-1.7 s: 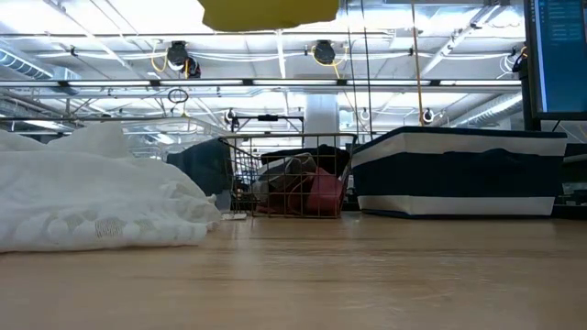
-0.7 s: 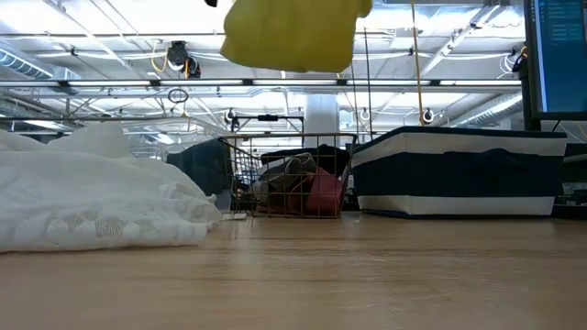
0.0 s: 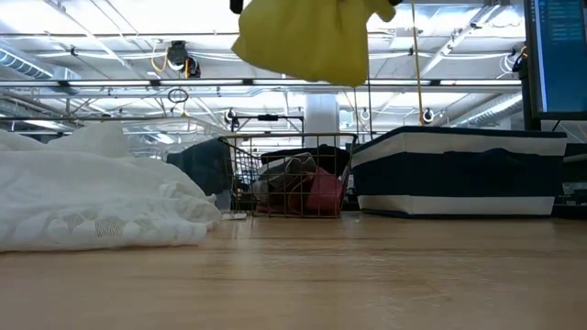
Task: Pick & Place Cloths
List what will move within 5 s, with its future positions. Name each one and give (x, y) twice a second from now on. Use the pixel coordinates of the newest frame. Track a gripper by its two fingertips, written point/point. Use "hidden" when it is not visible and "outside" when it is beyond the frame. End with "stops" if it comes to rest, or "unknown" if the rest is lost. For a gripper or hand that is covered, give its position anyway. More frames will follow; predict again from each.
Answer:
yellow cloth: (307, 33) (299, 32) (291, 31) (299, 34) (314, 37) (337, 33) (373, 40) (406, 56) (416, 62) (413, 60) (412, 65)
left gripper: outside outside outside outside outside outside (235, 3)/(231, 0) (234, 1)/(230, 0) (238, 5)/(236, 2) (243, 10)/(243, 6) (243, 11)/(243, 6)
right gripper: outside outside (321, 1)/(326, 0) (331, 4)/(335, 1) (345, 6)/(348, 1) (362, 2)/(365, 0) (376, 10)/(380, 6) (396, 27)/(399, 22) (406, 31)/(409, 26) (405, 23)/(408, 18) (406, 29)/(409, 24)

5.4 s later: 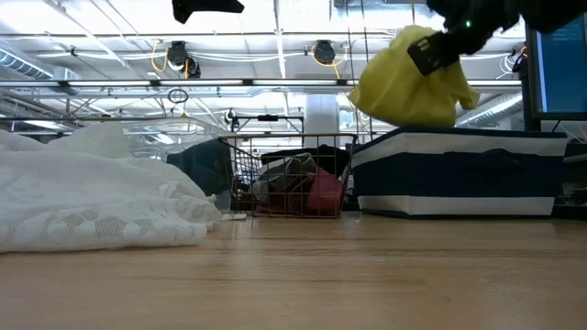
yellow cloth: (413, 80) (413, 70) (393, 40) (376, 27) (386, 70) hidden hidden hidden hidden hidden hidden
left gripper: (243, 11)/(243, 6) (244, 10)/(244, 6) (244, 10)/(244, 6) (244, 10)/(244, 6) (244, 10)/(244, 6) (244, 10)/(244, 6) (244, 10)/(244, 6) (244, 10)/(244, 6) (244, 10)/(244, 6) (234, 16)/(237, 12) (202, 34)/(205, 30)
right gripper: (407, 50)/(410, 45) (410, 31)/(413, 26) (412, 19)/(415, 15) (393, 11)/(397, 7) (401, 46)/(406, 43) (418, 97)/(423, 95) (436, 142)/(441, 141) (444, 169)/(457, 169) (437, 170)/(468, 171) (456, 158)/(481, 160) (457, 127)/(471, 134)

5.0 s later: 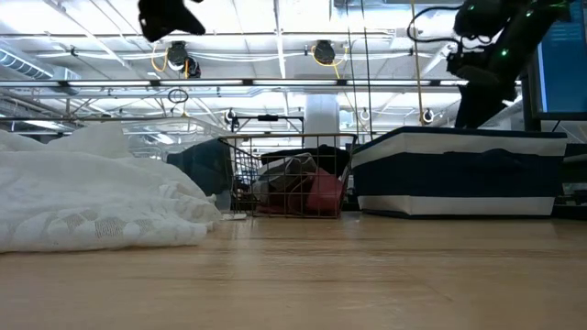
white lace cloth: (87, 195) (87, 195) (87, 195) (87, 197) (89, 200) (109, 200) (155, 199) (202, 198) (288, 183) (335, 163) (335, 153)
left gripper: (202, 34)/(205, 30) (137, 72)/(142, 68) (98, 121)/(109, 119) (76, 165)/(101, 164) (73, 199)/(98, 198) (100, 177)/(106, 176) (138, 123)/(144, 122) (176, 69)/(182, 68) (223, 29)/(229, 27) outside outside
right gripper: (457, 127)/(471, 134) (430, 74)/(436, 93) (426, 60)/(429, 83) (426, 60)/(429, 83) (426, 60)/(429, 83) (426, 60)/(429, 83) outside outside outside outside (363, 12)/(374, 25)

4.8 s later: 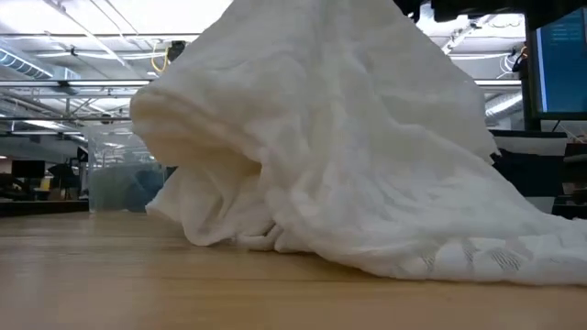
white lace cloth: (337, 154) (334, 152) (331, 151) (329, 147) (339, 127) (366, 73) (393, 18) (422, 50) (433, 84) (437, 122) (442, 146)
left gripper: outside outside outside (313, 37)/(322, 35) (290, 12)/(309, 6) (247, 25)/(257, 10) (204, 38)/(205, 15) (210, 43)/(211, 20) (211, 38)/(212, 14) (213, 31)/(213, 4) (216, 25)/(220, 14)
right gripper: (364, 7)/(376, 22) (360, 19)/(370, 29) (356, 30)/(364, 36) (354, 34)/(360, 36) (356, 15)/(362, 16) outside outside (415, 2)/(419, 0) (410, 40)/(414, 36) (414, 101)/(418, 96) (424, 141)/(430, 139)

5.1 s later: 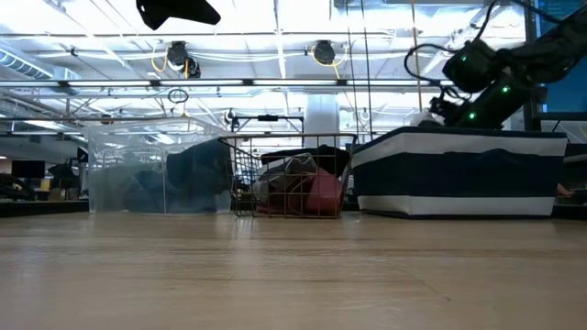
right gripper: (427, 148)/(432, 147) (429, 159)/(435, 157) (422, 149)/(440, 157) (424, 138)/(445, 147) (424, 125)/(441, 137) (424, 126)/(438, 134) (425, 129)/(443, 135) (425, 131)/(453, 137) (435, 130)/(465, 135) (451, 126)/(478, 131) (467, 122)/(491, 127)

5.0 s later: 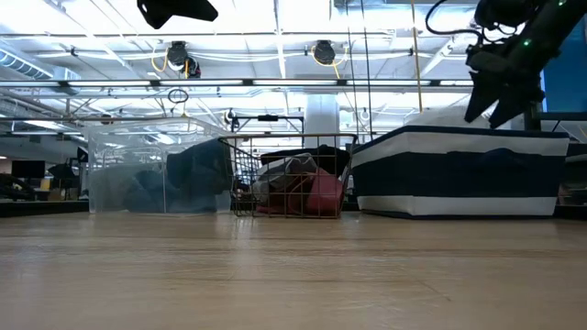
left gripper: (214, 20)/(218, 14) (190, 28)/(189, 17) (165, 37)/(159, 20) (141, 45)/(129, 24) (128, 71)/(112, 51) (137, 78)/(123, 60) (140, 73)/(127, 54) (140, 64)/(123, 42) (155, 71)/(143, 53) (157, 80)/(146, 64) (146, 72)/(135, 58)
right gripper: (467, 122)/(491, 127) (463, 96)/(477, 108) (459, 70)/(464, 88) (455, 44)/(450, 68) (460, 30)/(457, 41) (492, 3)/(497, 5) (504, 24)/(509, 22) (469, 60)/(474, 57) (467, 86)/(472, 83) (467, 90)/(471, 87) (466, 92)/(471, 89)

